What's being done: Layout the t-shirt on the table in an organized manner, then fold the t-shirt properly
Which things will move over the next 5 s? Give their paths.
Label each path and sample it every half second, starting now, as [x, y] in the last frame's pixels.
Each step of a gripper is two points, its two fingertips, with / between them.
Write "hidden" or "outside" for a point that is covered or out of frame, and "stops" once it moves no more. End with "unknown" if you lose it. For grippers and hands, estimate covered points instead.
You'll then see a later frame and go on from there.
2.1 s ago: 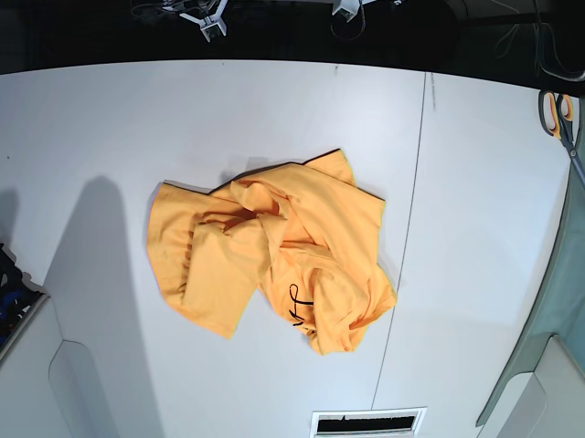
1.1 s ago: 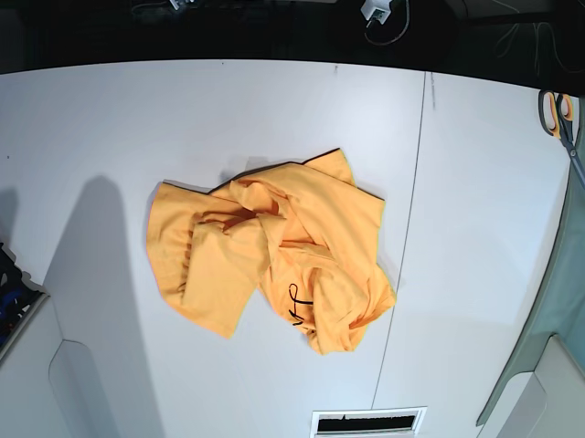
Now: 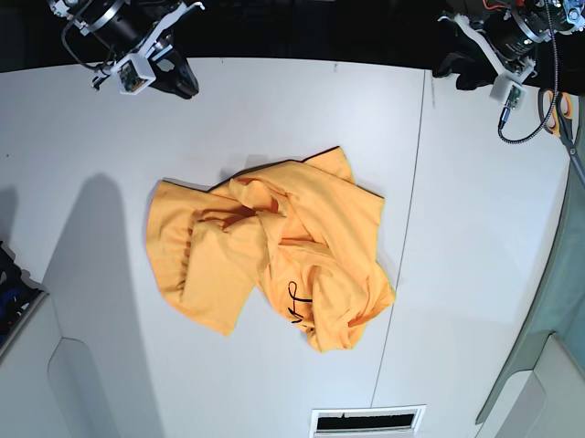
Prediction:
orange t-shirt: [276, 248] [276, 248] [276, 248] [276, 248] [290, 247] [312, 243] [316, 243] [319, 249] [325, 258] [313, 252] [295, 236]
robot's left gripper: [454, 91]/[428, 78] [434, 177]/[407, 163] [403, 222]/[374, 212] [375, 219]/[350, 213] [367, 216]/[365, 216] [417, 239]/[415, 238] [407, 240]/[405, 239] [405, 238]/[403, 237] [444, 248]/[442, 247] [455, 265]/[453, 264] [430, 194]/[412, 178]
robot's right gripper: [204, 97]/[201, 99] [235, 231]/[214, 240] [274, 249]/[255, 255] [296, 242]/[288, 244] [288, 273]/[288, 273] [231, 322]/[231, 322] [325, 241]/[300, 256] [338, 222]/[336, 224] [294, 320]/[291, 321] [145, 337]/[142, 337] [120, 253]/[103, 250]

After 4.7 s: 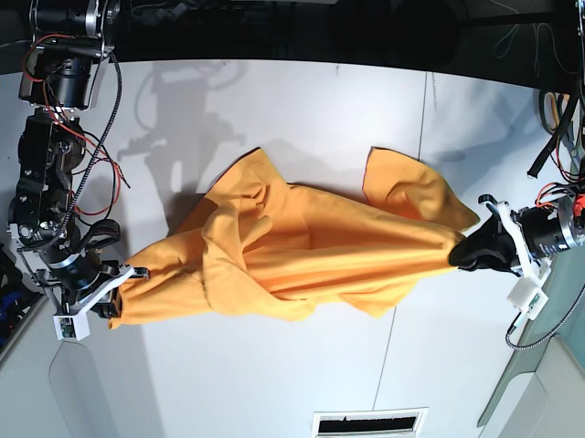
orange t-shirt: [306, 248] [289, 230] [286, 230] [282, 235] [279, 241] [276, 243] [266, 246] [245, 254] [248, 255] [249, 255] [272, 251]
robot's left gripper: [450, 258]/[448, 257] [415, 167]/[396, 152] [410, 184]/[391, 167] [411, 182]/[393, 165] [406, 176]/[406, 176] [407, 177]/[406, 176] [408, 179]/[404, 176] [419, 223]/[398, 205] [366, 210]/[346, 196] [342, 189]/[337, 185] [393, 196]/[392, 195]
robot's right gripper: [122, 317]/[120, 317] [134, 222]/[118, 219] [240, 253]/[208, 259] [294, 215]/[267, 237] [264, 282]/[263, 284] [260, 299]/[251, 305] [254, 286]/[239, 294] [207, 317]/[206, 318] [211, 317]/[189, 324] [215, 293]/[199, 297] [164, 322]/[164, 322]

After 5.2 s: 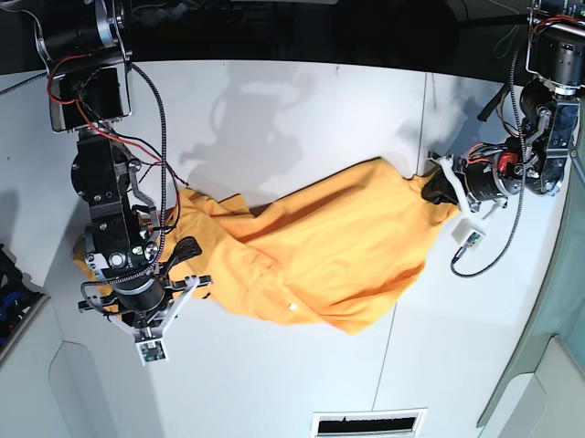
orange t-shirt: [288, 249] [286, 250] [285, 250] [296, 249] [296, 248] [245, 250] [256, 272] [272, 257] stops
robot's left gripper: [423, 196]/[422, 195] [420, 195]/[419, 195] [420, 195]/[419, 195] [444, 191]/[443, 190] [486, 197]/[485, 197] [425, 233]/[425, 232] [434, 195]/[433, 194] [440, 202]/[427, 190] [425, 289]/[400, 272] [404, 258]/[379, 248] [387, 238]/[387, 238]
robot's right gripper: [168, 327]/[168, 327] [284, 278]/[260, 291] [259, 266]/[258, 266] [217, 345]/[216, 346] [164, 385]/[162, 385] [75, 338]/[74, 338] [192, 430]/[191, 431] [219, 364]/[180, 370] [158, 252]/[126, 242] [209, 259]/[176, 250] [191, 275]/[190, 275]

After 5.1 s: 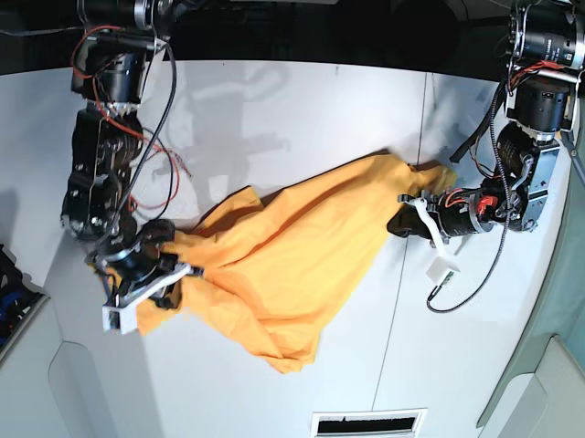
orange t-shirt: [274, 256] [267, 269] [268, 274] [268, 274] [260, 270] [241, 262] [222, 254] [215, 251] stops
robot's left gripper: [386, 229]/[386, 229] [391, 186]/[391, 186] [419, 254]/[403, 250] [372, 250]/[348, 240] [371, 239]/[371, 239] [406, 271]/[406, 270] [357, 223]/[347, 214] [346, 208]/[335, 198] stops
robot's right gripper: [177, 307]/[176, 307] [186, 397]/[154, 391] [170, 287]/[139, 283] [162, 254]/[134, 244] [156, 272]/[155, 272] [78, 297]/[77, 296] [107, 321]/[106, 320] [188, 296]/[171, 297] [97, 294]/[77, 284] [89, 209]/[69, 197] [130, 216]/[110, 204]

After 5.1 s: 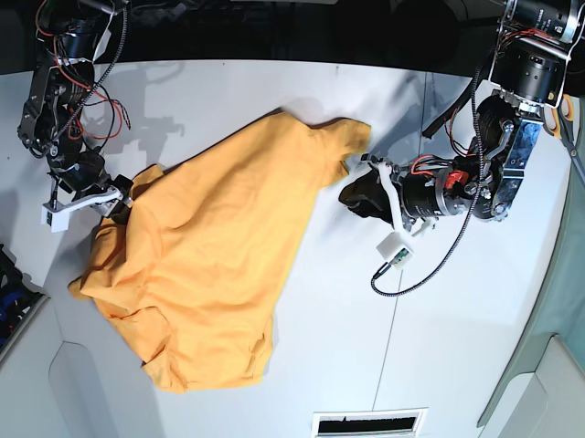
orange t-shirt: [213, 250] [210, 247] [189, 225] [165, 201] [165, 201] [164, 201] [163, 201] [171, 200] [206, 203] [208, 205] [202, 191]
robot's left gripper: [347, 207]/[336, 197] [346, 208]/[335, 198] [347, 214]/[327, 196] [329, 207]/[309, 189] [328, 159]/[309, 142] [307, 159]/[288, 140] [282, 129]/[273, 114] [303, 143]/[302, 142] [377, 201]/[376, 200] [398, 207]/[396, 206] [405, 185]/[401, 180]
robot's right gripper: [134, 222]/[115, 210] [129, 225]/[128, 225] [63, 167]/[62, 166] [43, 166]/[29, 158] [151, 201]/[129, 203] [168, 205]/[149, 204] [168, 206]/[149, 205] [166, 204]/[147, 204] [144, 189]/[144, 189] [129, 173]/[128, 173] [106, 172]/[105, 172]

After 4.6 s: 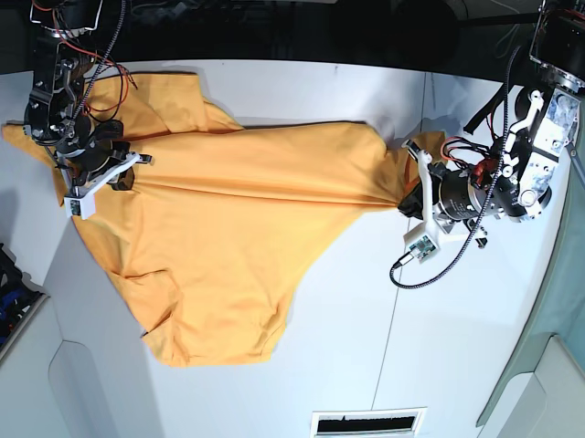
orange t-shirt: [207, 204] [201, 188] [201, 191] [201, 194] [201, 194] [201, 194] [200, 196] [175, 181] [155, 169] stops
robot's left gripper: [399, 206]/[398, 204] [409, 189]/[408, 188] [479, 235]/[478, 234] [398, 118]/[391, 109] [418, 266]/[398, 251] [328, 245]/[308, 236] [292, 255]/[291, 254] [145, 113]/[144, 111] [169, 165]/[157, 138] [272, 161]/[256, 139] [289, 137]/[273, 118]
robot's right gripper: [122, 173]/[122, 173] [105, 172]/[105, 172] [104, 172]/[104, 172] [104, 172]/[103, 172] [106, 174]/[105, 174] [110, 174]/[109, 174] [110, 174]/[109, 174] [111, 173]/[111, 173] [112, 176]/[110, 176] [167, 259]/[146, 258] [235, 229]/[214, 235]

